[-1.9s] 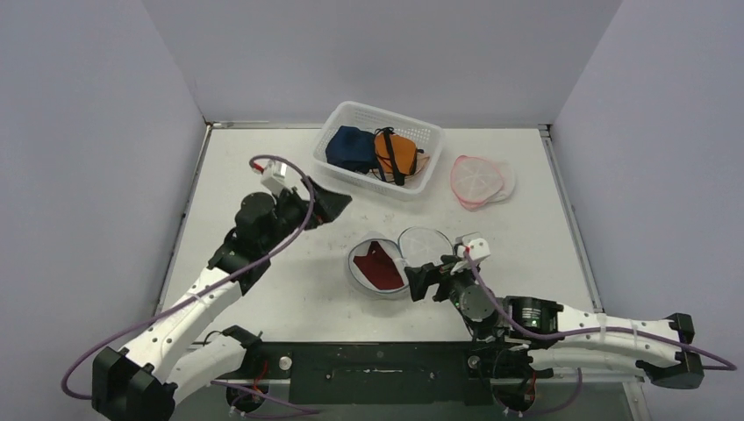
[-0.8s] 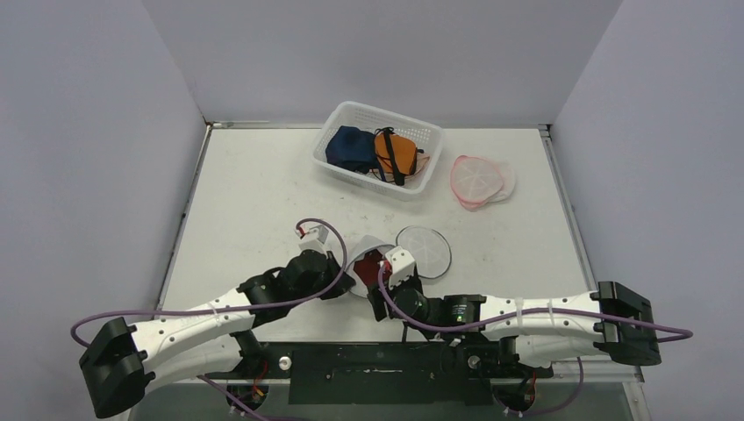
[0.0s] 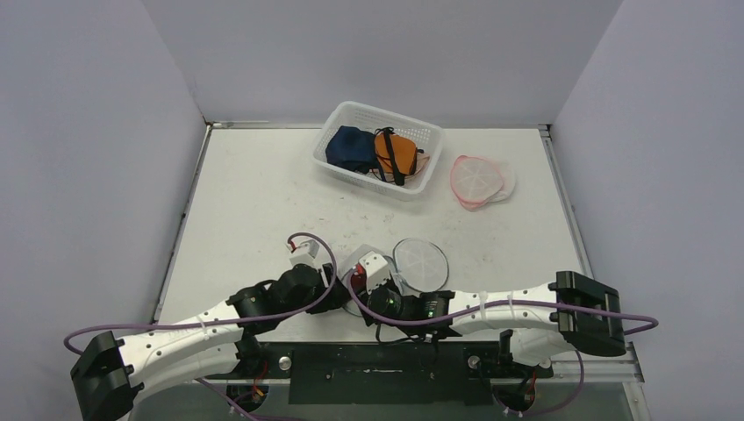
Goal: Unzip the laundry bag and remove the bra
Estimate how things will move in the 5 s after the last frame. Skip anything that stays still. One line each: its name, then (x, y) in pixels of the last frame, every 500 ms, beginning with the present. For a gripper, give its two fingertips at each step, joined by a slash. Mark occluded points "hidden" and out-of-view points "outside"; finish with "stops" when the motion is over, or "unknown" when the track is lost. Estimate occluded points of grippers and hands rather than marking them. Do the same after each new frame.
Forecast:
white mesh laundry bag with grey rim: (392, 274) (387, 283) (385, 285) stops
dark red bra: (363, 283) (356, 289) (354, 293) stops
robot's left gripper: (333, 298)/(351, 294) (339, 296)/(340, 296) (332, 297)/(334, 296) (328, 303)/(329, 303) (324, 308)/(325, 308) (327, 306)/(328, 305) (328, 305)/(329, 305) stops
robot's right gripper: (359, 304)/(373, 293) (353, 301)/(370, 290) (339, 301)/(357, 288) (344, 309)/(368, 292) (343, 310)/(367, 292) (329, 309)/(357, 289) (339, 301)/(358, 290) (348, 295)/(356, 291) (348, 299)/(364, 288) (334, 306)/(356, 289) (342, 306)/(360, 292)

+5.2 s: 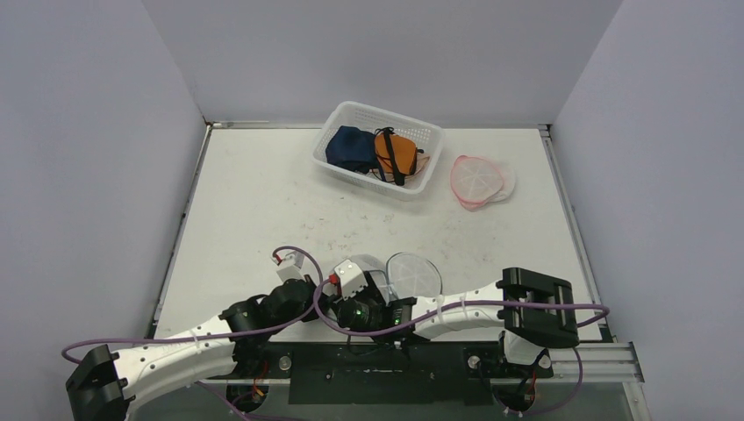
white mesh laundry bag with grey rim: (380, 287) (381, 288) (381, 294) (381, 303) (383, 303) (389, 289) (396, 286) (397, 282) stops
dark red bra: (353, 298) (354, 298) (353, 299) (350, 302) (354, 293) (366, 270) (372, 265) (383, 249) (399, 232) (405, 232) (411, 231)
robot's left gripper: (331, 300)/(332, 300) (331, 299)/(333, 299) (332, 296)/(333, 296) (334, 289)/(336, 288) (336, 285)/(338, 285) (342, 277)/(344, 277) (355, 263)/(357, 262) (358, 260)/(360, 259) (346, 269)/(355, 266) (335, 254)/(361, 242) (370, 239)/(396, 230)
robot's right gripper: (342, 305)/(360, 292) (349, 299)/(353, 296) (352, 307)/(355, 304) (352, 323)/(354, 319) (357, 319)/(359, 315) (371, 280)/(374, 276) (371, 271)/(373, 268) (372, 264)/(375, 261) (391, 245)/(395, 243) (398, 245)/(402, 242) (393, 253)/(397, 250)

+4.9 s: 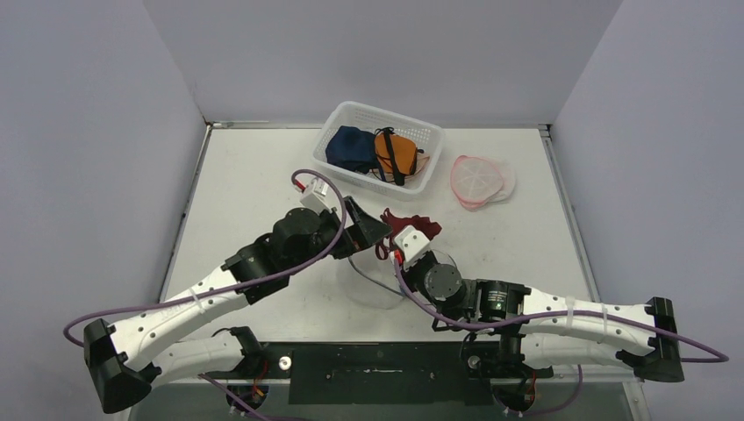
dark red bra: (410, 231) (411, 231) (414, 234) (415, 236) (393, 214) (383, 171) (378, 124) (367, 113) (357, 129) (358, 141) (360, 142)
robot's left gripper: (365, 237)/(390, 227) (380, 239)/(403, 232) (394, 236)/(401, 233) (395, 236)/(398, 235) (375, 212)/(378, 211) (336, 141)/(338, 140) (356, 106)/(359, 105) (351, 110)/(352, 109) (341, 126)/(342, 125) (340, 141)/(342, 140) (340, 146)/(349, 141)
robot's right gripper: (393, 253)/(397, 250) (392, 254)/(396, 251) (392, 255)/(395, 252) (371, 271)/(400, 242) (376, 254)/(405, 221) (406, 259)/(438, 237) (422, 263)/(454, 252) stops

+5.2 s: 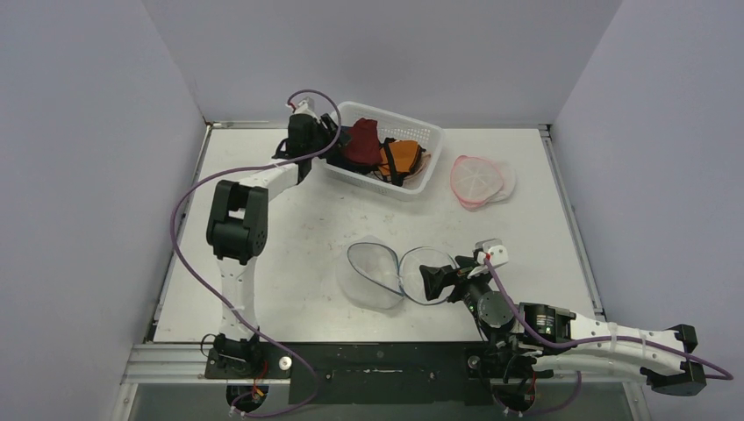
robot's left gripper: (337, 143)/(349, 137) (321, 123)/(342, 114) (331, 121)/(349, 118) (335, 138)/(350, 136) (345, 148)/(352, 147) (356, 150)/(363, 149) (359, 152)/(371, 150) (314, 142)/(344, 130) (329, 252)/(356, 245) (332, 250)/(361, 250) (337, 250)/(355, 252)
robot's right gripper: (420, 266)/(455, 257) (421, 266)/(455, 256) (421, 266)/(456, 256) (420, 267)/(455, 256) (420, 267)/(455, 257) (420, 268)/(454, 258) (420, 267)/(455, 257) (426, 253)/(462, 250) (426, 253)/(459, 257) (437, 264)/(468, 274) (436, 268)/(467, 279)

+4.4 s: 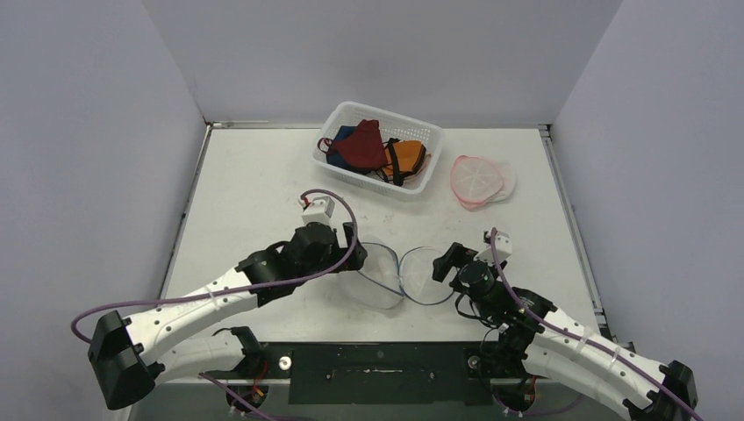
white mesh laundry bag with grey rim: (395, 276) (394, 276) (393, 277) (393, 277) (393, 277) (393, 268) (396, 245) (398, 239) (395, 252) stops
robot's left gripper: (334, 253)/(365, 252) (335, 249)/(354, 250) (341, 261)/(344, 262) (337, 265)/(339, 265) (336, 265)/(339, 265) (338, 265)/(340, 265) (351, 250)/(353, 250) (364, 237)/(367, 237) (363, 240)/(370, 240) (358, 233)/(382, 229) (398, 227)/(423, 218)
robot's right gripper: (435, 262)/(466, 272) (436, 268)/(467, 280) (440, 268)/(471, 282) (441, 271)/(465, 284) (449, 267)/(462, 273) (451, 270)/(454, 271) (442, 205)/(445, 205) (432, 207)/(435, 206) (431, 240)/(434, 239) (429, 238)/(432, 237) (424, 237)/(427, 236)

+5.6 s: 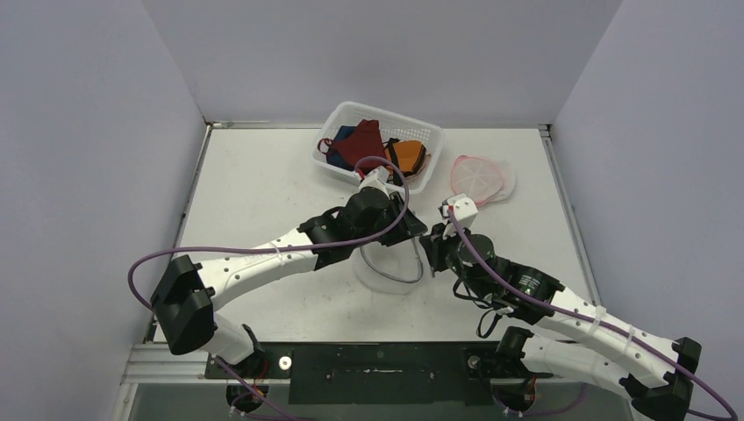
white mesh laundry bag with grey rim: (393, 255) (412, 247) (409, 241) (405, 235) (406, 233) (408, 233) (407, 232) (406, 230) (404, 237) (400, 256) (396, 276)
robot's left gripper: (416, 230)/(425, 227) (420, 228)/(421, 227) (399, 228)/(400, 228) (400, 218)/(401, 218) (395, 220)/(396, 220) (396, 220)/(397, 219) (396, 218)/(397, 218) (391, 221)/(394, 220) (362, 217)/(382, 216) (350, 231)/(372, 229) (355, 244)/(375, 247)
robot's right gripper: (421, 238)/(424, 237) (403, 244)/(431, 231) (411, 249)/(442, 241) (424, 245)/(445, 248) (429, 242)/(444, 252) (430, 240)/(443, 252) (426, 239)/(436, 249) (426, 243)/(427, 244) (426, 244)/(428, 244) (422, 262)/(423, 261) (421, 279)/(421, 278)

